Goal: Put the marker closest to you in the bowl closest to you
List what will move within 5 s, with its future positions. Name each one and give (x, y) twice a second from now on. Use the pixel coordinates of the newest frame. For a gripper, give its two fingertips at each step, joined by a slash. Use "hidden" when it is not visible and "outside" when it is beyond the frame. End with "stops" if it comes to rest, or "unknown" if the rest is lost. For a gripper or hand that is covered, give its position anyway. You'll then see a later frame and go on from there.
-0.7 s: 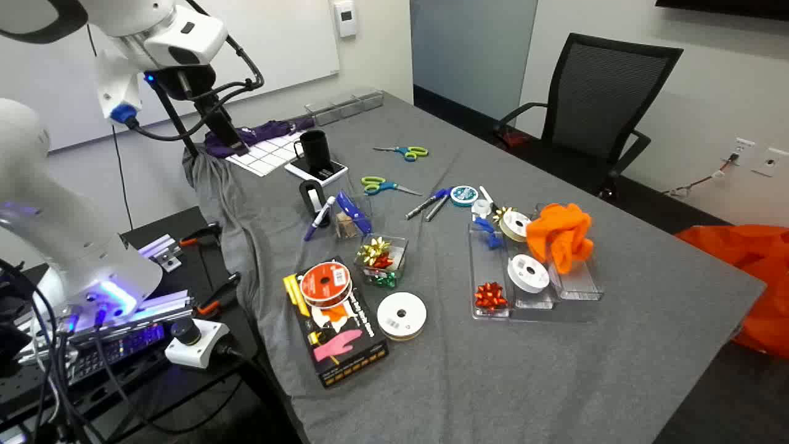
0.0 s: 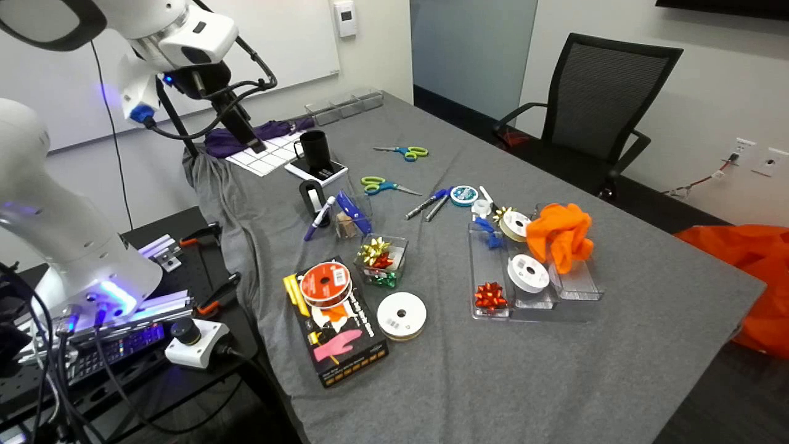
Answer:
gripper: (261, 148)/(247, 122) (298, 153)/(293, 131) (298, 187)/(299, 165) (305, 207)/(305, 188) (314, 207)/(310, 190) (323, 207)/(317, 189) (329, 209)/(322, 191) (331, 210)/(326, 198) (334, 206)/(333, 203) (334, 206)/(333, 203) (324, 199)/(323, 196)

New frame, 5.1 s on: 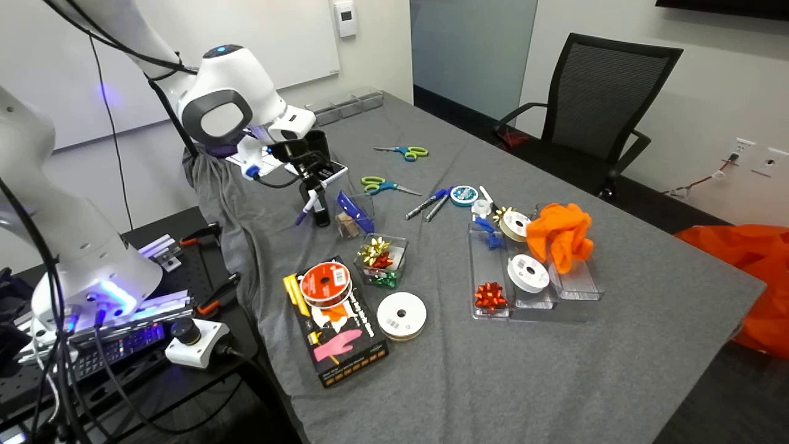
white marker with blue cap: (307, 206) (331, 172) (355, 147) (372, 176) (368, 183) (367, 187) (367, 195) (366, 203) stops
gripper: (322, 192)/(321, 188) (337, 135)/(335, 132) (364, 126)/(362, 123) (378, 158)/(376, 155) (374, 169)/(372, 165) (375, 170)/(373, 167) (378, 180)/(377, 176) (374, 188)/(372, 185) (372, 193)/(368, 184) (368, 196)/(362, 181) (351, 216)/(345, 201)

